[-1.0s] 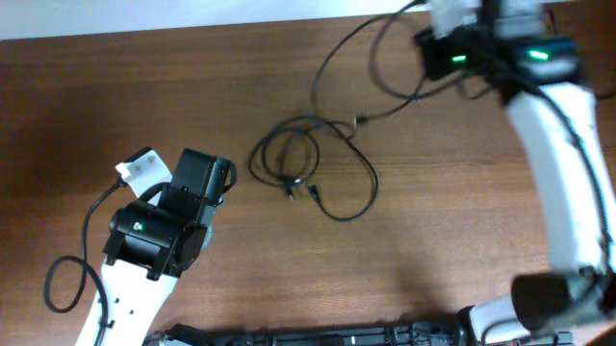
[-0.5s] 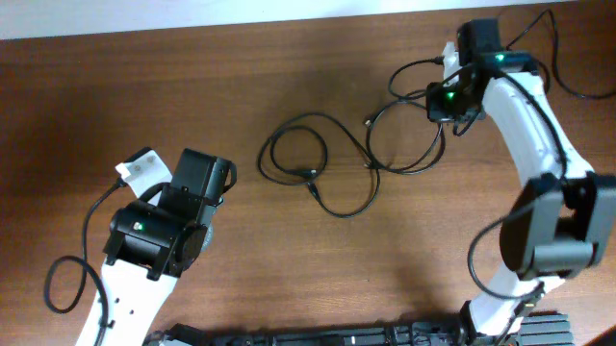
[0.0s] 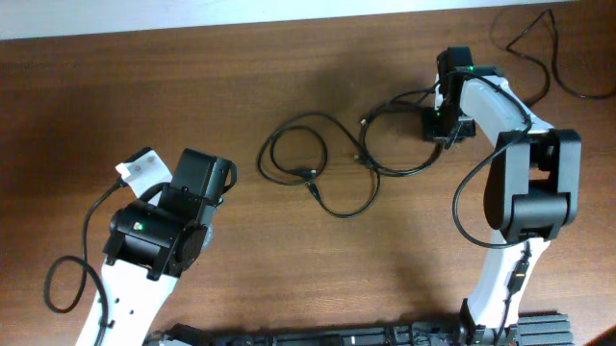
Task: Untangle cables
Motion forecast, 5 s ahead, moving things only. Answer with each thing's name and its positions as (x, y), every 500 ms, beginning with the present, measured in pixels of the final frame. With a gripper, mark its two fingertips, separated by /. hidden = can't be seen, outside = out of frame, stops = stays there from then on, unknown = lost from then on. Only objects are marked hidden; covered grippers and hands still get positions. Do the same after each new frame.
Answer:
looped black cable: (319, 163) (319, 163) (319, 163) (318, 162) (325, 148) (372, 89) (437, 63) stops
round-coiled black cable: (400, 135) (537, 143) (586, 171) stops
robot's right gripper: (432, 140)/(441, 140) (583, 151)/(583, 151) (605, 178)/outside (341, 121)/(379, 116) (317, 153)/(350, 137) (420, 42)/(420, 42) (447, 68)/(487, 69) (498, 66)/(559, 68) (461, 169)/(514, 169) (435, 178)/(480, 176) (444, 179)/(492, 179)

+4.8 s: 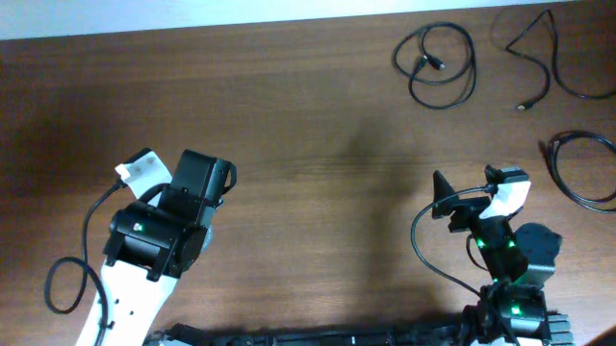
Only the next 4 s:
robot's left gripper: (142, 222)/(190, 188) (141, 222)/(190, 188) (141, 222)/(190, 188) (110, 270)/(145, 224) (150, 205)/(202, 198) (159, 206)/(211, 203) stops
robot's right gripper: (438, 173)/(484, 168) (456, 184)/(506, 188) stops

